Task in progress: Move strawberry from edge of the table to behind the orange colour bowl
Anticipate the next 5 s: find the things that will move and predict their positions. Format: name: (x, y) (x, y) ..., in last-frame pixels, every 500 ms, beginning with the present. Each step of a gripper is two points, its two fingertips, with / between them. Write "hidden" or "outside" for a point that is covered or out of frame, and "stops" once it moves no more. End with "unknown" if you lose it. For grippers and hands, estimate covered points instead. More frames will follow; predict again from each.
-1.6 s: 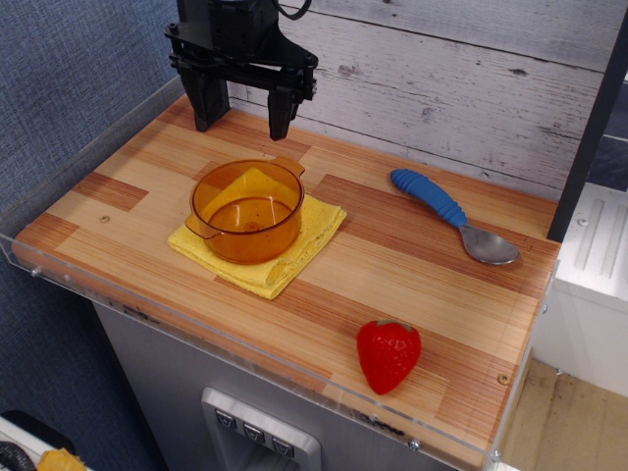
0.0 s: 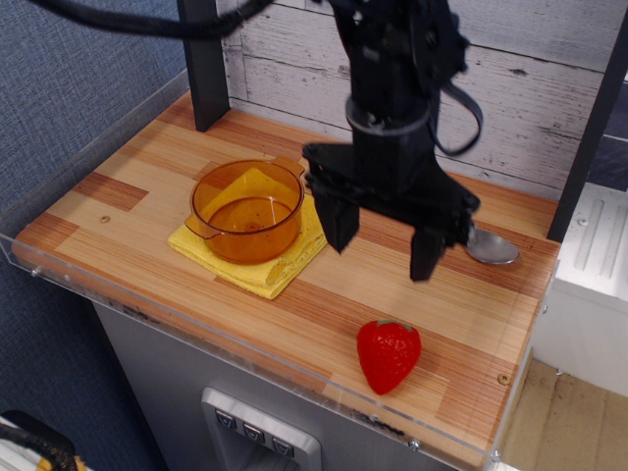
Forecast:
red strawberry: (389, 355) (389, 355) (391, 357) (393, 358) (391, 359) (381, 308) (357, 220) (311, 139) (262, 121) (243, 125) (250, 135)
black robot gripper: (339, 251)/(420, 281) (352, 294)/(431, 328) (355, 323)/(431, 360) (356, 345)/(429, 383) (358, 346)/(426, 382) (346, 298)/(415, 328) (322, 215)/(392, 235) (276, 139)/(345, 150) (229, 124)/(293, 131) (210, 131)/(271, 131) (219, 141)/(278, 141)

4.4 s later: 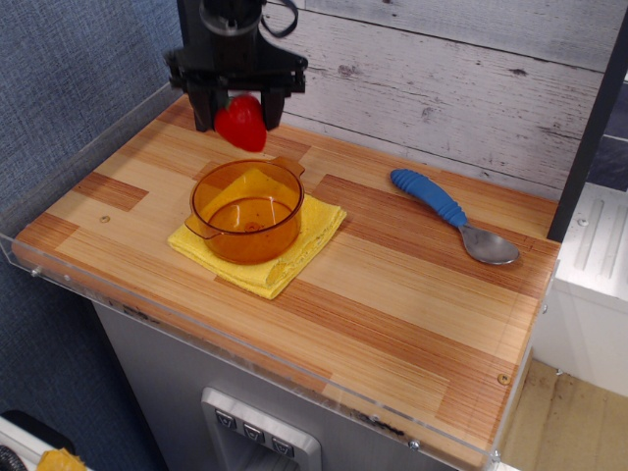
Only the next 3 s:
red strawberry: (241, 123) (249, 133) (256, 143) stops
black robot gripper: (208, 129)/(270, 130) (217, 139)/(276, 139) (227, 149)/(283, 149) (226, 152)/(287, 151) (225, 150)/(286, 149) (231, 131)/(297, 133) (237, 113)/(307, 116)

